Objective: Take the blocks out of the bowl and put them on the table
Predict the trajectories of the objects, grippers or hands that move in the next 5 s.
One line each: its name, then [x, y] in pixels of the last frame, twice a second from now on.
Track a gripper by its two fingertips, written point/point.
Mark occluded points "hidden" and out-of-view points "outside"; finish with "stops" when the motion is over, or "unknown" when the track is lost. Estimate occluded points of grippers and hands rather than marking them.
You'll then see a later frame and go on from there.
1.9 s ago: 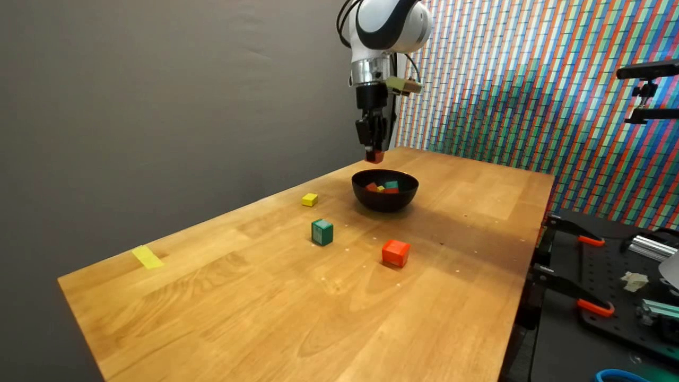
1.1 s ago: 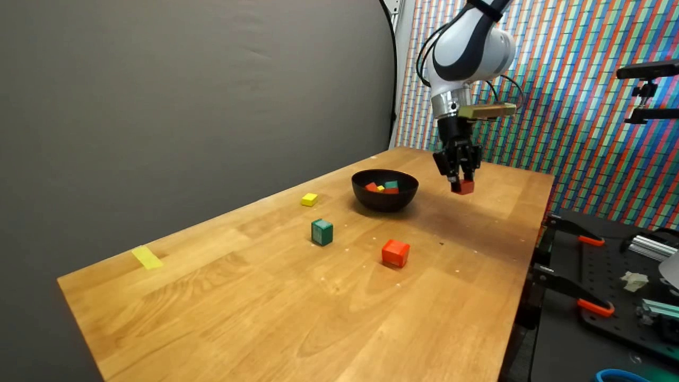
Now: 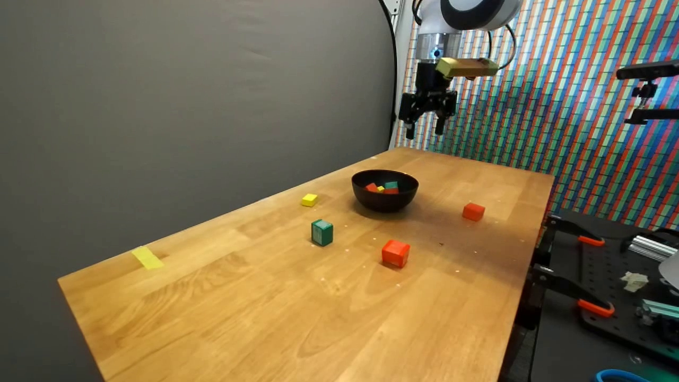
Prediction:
small red block: [371, 188] [371, 188] [371, 188] [373, 188] [375, 187] [369, 184] [364, 181] [406, 189] [448, 196] [465, 221] [454, 231]
gripper: [437, 135]/[411, 139] [391, 161]/[373, 166] [390, 170]/[372, 177] [386, 184]/[368, 192] [384, 187]/[369, 196] [377, 191]/[365, 198] [365, 179]/[358, 183] [395, 162]/[386, 163] [458, 183]/[449, 183] [476, 215]/[465, 217] [473, 208]/[447, 210]

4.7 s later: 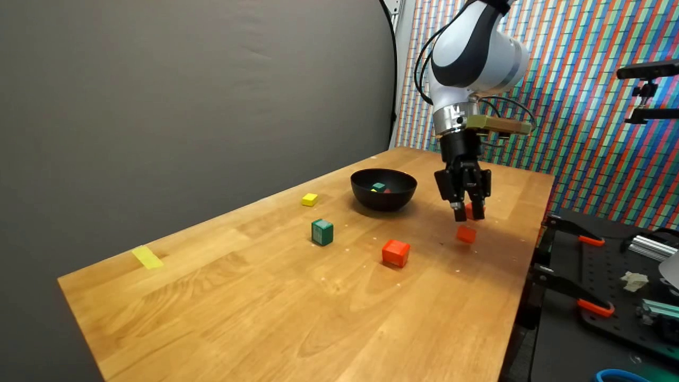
small red block: [466, 233] [449, 229] stops
teal block: [379, 188] [379, 188] [379, 188] [379, 188] [379, 188] [379, 188] [382, 177] [448, 169] [459, 193] [462, 204] [462, 204]
gripper: [478, 219]/[463, 222] [460, 189]/[433, 190] [418, 153]/[393, 153] [394, 171]/[370, 175] [386, 183]/[365, 188] [379, 190]/[369, 193] [386, 176]/[375, 177] [452, 169]/[440, 169] [473, 185]/[452, 183] [448, 157]/[418, 151] [397, 152]/[370, 151]

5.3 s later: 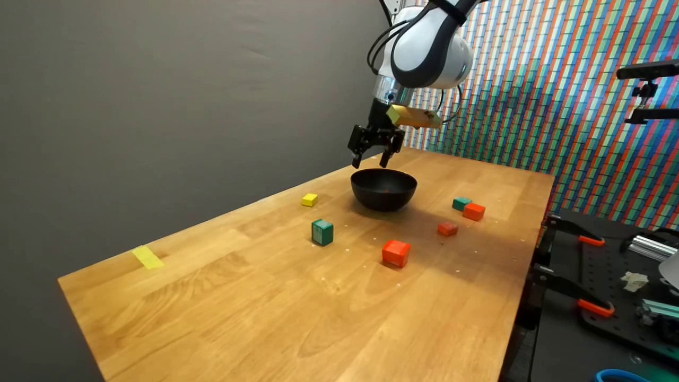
red wedge block: hidden hidden hidden [393, 195] hidden [379, 192] stops
gripper: [382, 166]/[357, 167] [380, 180]/[356, 181] [391, 182]/[367, 180] [395, 199]/[382, 198] [391, 199]/[380, 199] [370, 159]/[370, 159] [385, 165]/[373, 164] [400, 187]/[375, 188] [393, 196]/[369, 198] [390, 196]/[370, 200] [381, 195]/[373, 197]

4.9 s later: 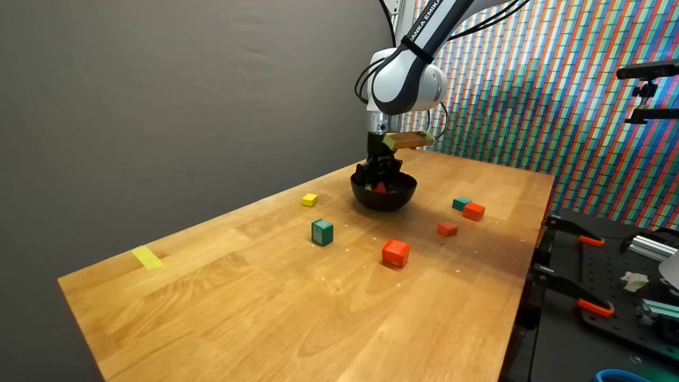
red wedge block: [380, 190] [375, 188] [375, 188] [375, 188] [375, 188] [371, 186] [363, 183] stops
gripper: [384, 197]/[373, 200] [374, 190]/[372, 191] [380, 186]/[368, 186] [385, 185]/[360, 187] [383, 195]/[363, 195] [378, 199]/[371, 199] [369, 173]/[367, 173] [378, 168]/[362, 166] [390, 180]/[362, 177] [387, 188]/[362, 186] [380, 186]/[357, 183]

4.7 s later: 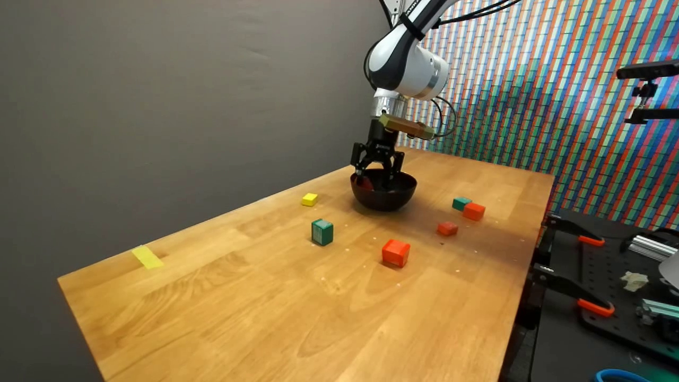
red rounded block: hidden hidden hidden hidden hidden [386, 195] [386, 195] hidden [392, 194] [382, 167] [381, 149]
gripper: [384, 188]/[361, 186] [380, 186]/[356, 183] [376, 189]/[357, 187] [374, 190]/[357, 188] [371, 185]/[355, 182] [378, 161]/[360, 155] [397, 182]/[370, 175] [406, 198]/[388, 197] [399, 197]/[386, 196] [386, 175]/[374, 173] [387, 133]/[375, 130]

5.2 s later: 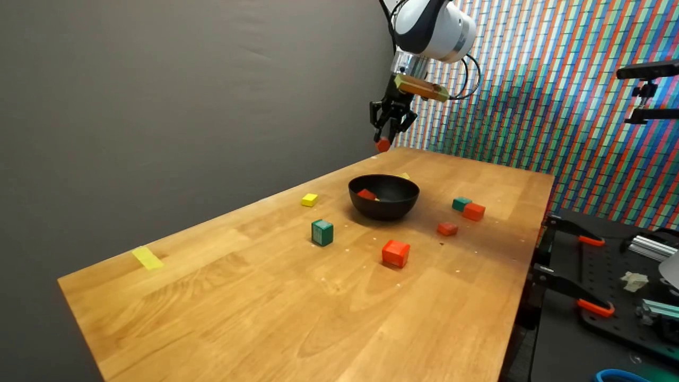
red rounded block: [383, 145] [379, 172] hidden hidden hidden hidden hidden hidden hidden hidden hidden
red wedge block: [367, 196] [367, 196] [367, 196] [367, 196] [368, 196] [368, 196] [370, 196] [369, 192] [375, 183] [400, 165] [428, 195]
gripper: [389, 145]/[377, 143] [385, 173]/[370, 171] [386, 154]/[359, 151] [385, 170]/[355, 166] [395, 195]/[364, 193] [391, 205]/[360, 204] [386, 206]/[361, 208] [376, 204]/[363, 206] [376, 187]/[362, 188] [412, 174]/[396, 171] [445, 205]/[427, 203]

